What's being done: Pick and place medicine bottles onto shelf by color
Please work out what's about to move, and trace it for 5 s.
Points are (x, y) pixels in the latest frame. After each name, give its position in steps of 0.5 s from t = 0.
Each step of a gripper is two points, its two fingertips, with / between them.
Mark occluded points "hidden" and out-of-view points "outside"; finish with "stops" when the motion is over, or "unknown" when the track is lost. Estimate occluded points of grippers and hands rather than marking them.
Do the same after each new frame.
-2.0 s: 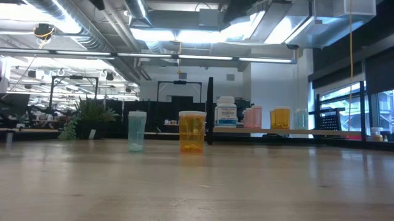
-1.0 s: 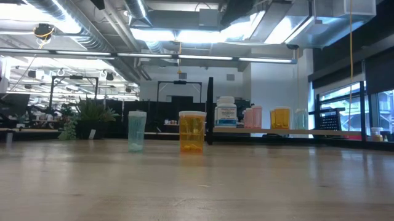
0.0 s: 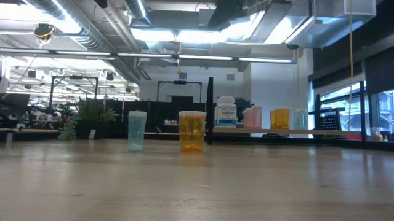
orange pill bottle: (192, 131) (192, 131) (192, 131) (192, 131) (192, 131) (192, 131) (195, 131) (202, 119) (231, 74) (259, 63) (283, 79)
robot's left gripper: (105, 12)/outside (105, 12)/outside (106, 11)/outside (106, 11)/outside (106, 11)/outside (106, 11)/outside (106, 11)/outside (106, 11)/outside (106, 11)/outside (106, 11)/outside (127, 10)/outside
robot's right gripper: (220, 6)/(211, 25) (208, 12)/(197, 32) (200, 78)/(187, 84) (195, 113)/(187, 114) (192, 119)/(184, 121) (192, 124)/(185, 126) (190, 128)/(186, 129) (202, 121)/(200, 124) (214, 62)/(215, 70) (271, 32)/(272, 40) (292, 62)/(296, 67)

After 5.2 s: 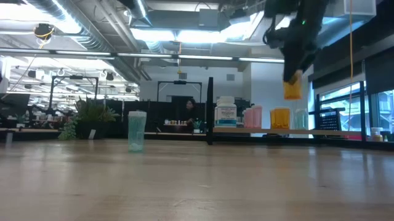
orange pill bottle: (292, 85) (289, 105) (287, 114) stops
robot's left gripper: (133, 12)/outside (140, 18)/(145, 6) (141, 20)/(146, 9) (141, 20)/(146, 9) (141, 20)/(146, 9) (137, 21)/(141, 9) (133, 47)/(127, 33) (117, 79)/(108, 64) (92, 98)/(80, 88) (98, 111)/(90, 100) (107, 118)/(105, 115)
robot's right gripper: (287, 81)/(292, 84) (284, 104)/(289, 105) (281, 113)/(286, 113) (280, 113)/(286, 113) (276, 103)/(282, 104) (269, 74)/(274, 76) (270, 19)/(269, 28) outside/(268, 12) (274, 2)/(263, 18) (265, 9)/(255, 24) (249, 12)/(241, 26)

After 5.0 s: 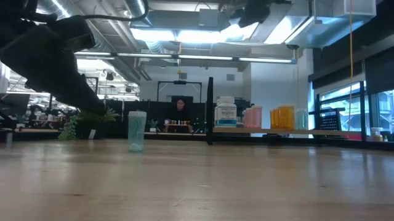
light blue pill bottle: (137, 131) (137, 131) (137, 131) (137, 131) (137, 131) (137, 131) (137, 131) (137, 131) (137, 131) (142, 126) (174, 92)
robot's left gripper: (107, 118)/(105, 115) (105, 116)/(101, 112) (93, 107)/(86, 94) (86, 75)/(73, 48) stops
robot's right gripper: (249, 12)/(241, 26) (213, 24)/(203, 39) (177, 55)/(167, 63) (149, 91)/(143, 94) (141, 114)/(138, 113) (139, 112)/(136, 111) (138, 114)/(135, 112) (138, 118)/(135, 116) (137, 118)/(135, 117) (139, 117)/(139, 117) (167, 81)/(168, 84)

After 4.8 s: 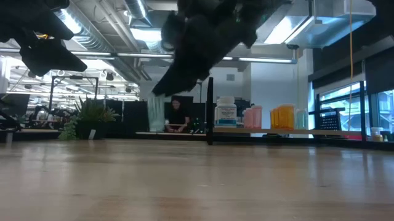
light blue pill bottle: (156, 113) (200, 60) (263, 39) (290, 58) (316, 77) (317, 96) (311, 114) (312, 116) stops
robot's left gripper: (86, 74)/(73, 47) (87, 72)/(72, 47) (119, 43)/(109, 15) (159, 19)/(160, 1) (171, 15)/(176, 3) (171, 25)/(176, 16) (170, 28)/(176, 19) stops
robot's right gripper: (154, 99)/(153, 102) (193, 46)/(193, 51) (256, 29)/(258, 32) (295, 29)/(299, 30) (317, 60)/(323, 61) (307, 88)/(314, 88) (307, 104)/(314, 104) (307, 107)/(314, 106) (311, 110)/(317, 108) (308, 111)/(314, 109) (307, 112)/(317, 109)

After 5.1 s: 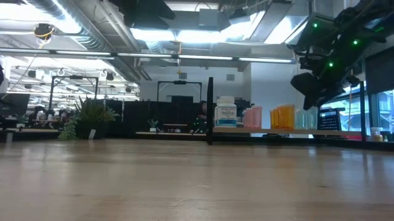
robot's left gripper: (169, 30)/(175, 21) (166, 21)/(172, 10) (161, 0)/outside outside outside outside outside outside (91, 11)/(91, 11) (95, 35)/(95, 35) (96, 36)/(95, 35)
robot's right gripper: (306, 110)/(316, 108) (307, 87)/(316, 85) (301, 48)/(301, 48) (297, 11)/(297, 11) outside outside outside outside (332, 3)/(331, 3) (327, 22)/(327, 22) (324, 30)/(323, 31)

